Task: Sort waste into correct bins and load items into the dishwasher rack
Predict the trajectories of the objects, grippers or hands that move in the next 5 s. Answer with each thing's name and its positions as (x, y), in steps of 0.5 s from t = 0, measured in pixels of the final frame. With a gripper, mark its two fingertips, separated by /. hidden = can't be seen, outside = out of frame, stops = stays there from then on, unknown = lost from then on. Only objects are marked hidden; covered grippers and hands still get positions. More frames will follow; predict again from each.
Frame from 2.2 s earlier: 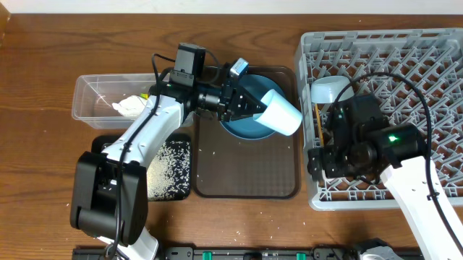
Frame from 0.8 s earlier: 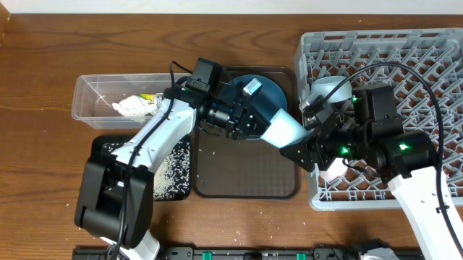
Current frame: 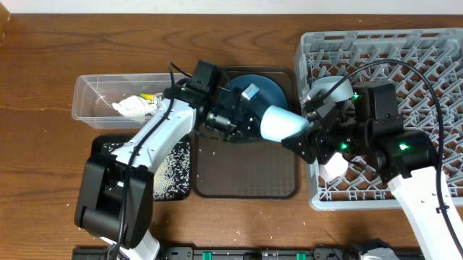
light blue cup: (284, 125) (304, 122) (323, 120) (327, 120) (330, 120) (331, 120) (330, 121) (330, 121) hidden (330, 121) (330, 121)
robot's left gripper: (270, 138)/(273, 135) (259, 137)/(266, 134) (221, 129)/(245, 123) (217, 128)/(243, 122) (217, 128)/(243, 122) (217, 128)/(243, 122) (217, 128)/(243, 122) (195, 116)/(224, 108) (129, 102)/(169, 95) (119, 109)/(162, 102) (119, 109)/(161, 102)
robot's right gripper: (285, 140)/(299, 127) (294, 134)/(311, 122) (321, 135)/(343, 130) (325, 135)/(348, 133) (325, 128)/(347, 128) (322, 129)/(358, 128) (323, 118)/(364, 118) (299, 122)/(335, 118) (249, 120)/(272, 111) (229, 115)/(240, 110) (218, 125)/(230, 119)

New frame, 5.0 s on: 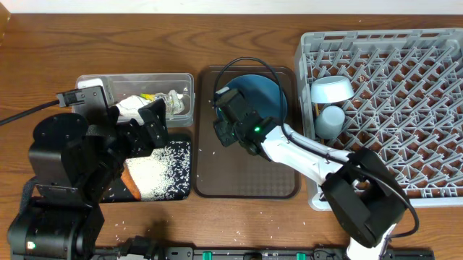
dark blue plate: (252, 107) (252, 107) (253, 107) (255, 103) (258, 95) (291, 85) (368, 74) (381, 82) (386, 86) (391, 90) (393, 93)
robot's right gripper: (218, 125)/(230, 119) (224, 130)/(232, 126) (223, 127)/(231, 122) (229, 128)/(230, 127) (223, 122)/(223, 122) (284, 92)/(284, 92) (373, 80)/(373, 80) (389, 81)/(389, 81) (405, 86)/(405, 86) stops

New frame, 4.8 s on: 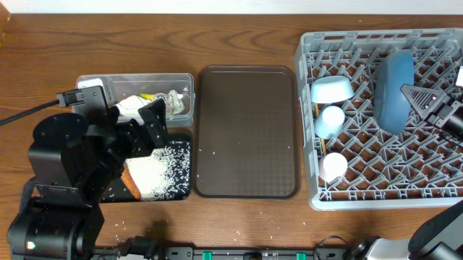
dark blue plate: (394, 92) (391, 93) (391, 93) (409, 113) (408, 122) stops
robot's right gripper: (403, 87)/(403, 87) (402, 87)/(402, 87) (403, 88)/(403, 88) (456, 103)/(454, 112) outside (404, 88)/(419, 106) (357, 84)/(394, 88) (354, 86)/(392, 89) (355, 85)/(392, 88) (371, 97)/(422, 95) (389, 154)/(447, 157)

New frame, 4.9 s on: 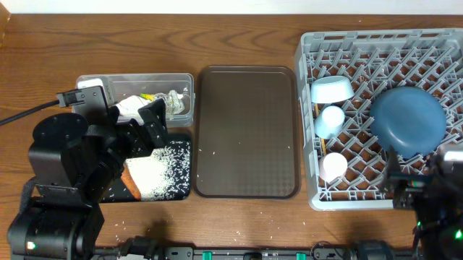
robot's left gripper: (119, 109)/(161, 102) (119, 109)/(161, 102) (119, 109)/(161, 102) (119, 109)/(161, 102) (119, 109)/(161, 102) (119, 109)/(161, 102) (119, 109)/(161, 102) (119, 109)/(161, 102) (96, 143)/(142, 143) (92, 180)/(138, 185) (124, 173)/(161, 175)
robot's right gripper: (392, 149)/(448, 151) (368, 147)/(421, 147) (351, 144)/(399, 142) (339, 145)/(382, 143) (346, 147)/(387, 148) stops

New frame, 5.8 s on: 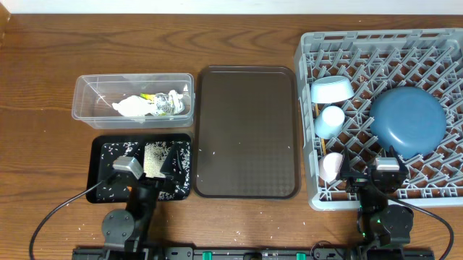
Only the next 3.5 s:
robot's left gripper: (143, 142)/(175, 144) (149, 148)/(179, 148) (136, 147)/(170, 148) (139, 146)/(175, 149) (131, 147)/(167, 147) stops

